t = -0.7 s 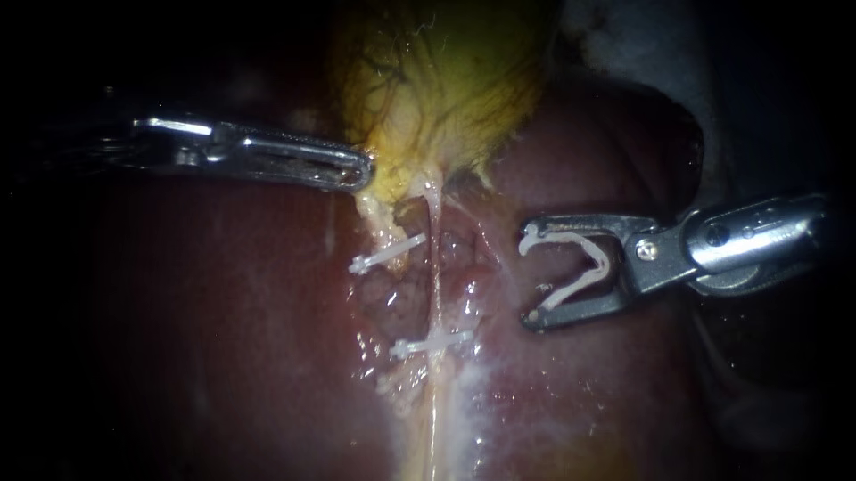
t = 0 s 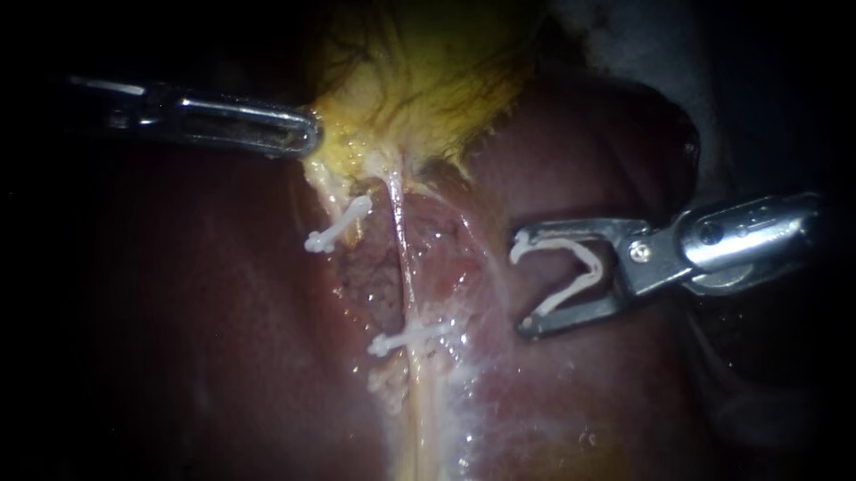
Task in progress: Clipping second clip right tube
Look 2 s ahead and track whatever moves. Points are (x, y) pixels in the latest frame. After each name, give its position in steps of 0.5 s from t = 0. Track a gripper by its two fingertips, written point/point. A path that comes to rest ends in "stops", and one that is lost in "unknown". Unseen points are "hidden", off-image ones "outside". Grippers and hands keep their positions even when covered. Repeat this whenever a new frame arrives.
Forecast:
white surgical clip: (560, 275) (490, 282) (444, 294) (414, 303) (409, 310)
right gripper: (515, 235)/(518, 331) (449, 247)/(444, 329) (408, 265)/(400, 340) (378, 286)/(371, 347) (367, 312)/(365, 347)

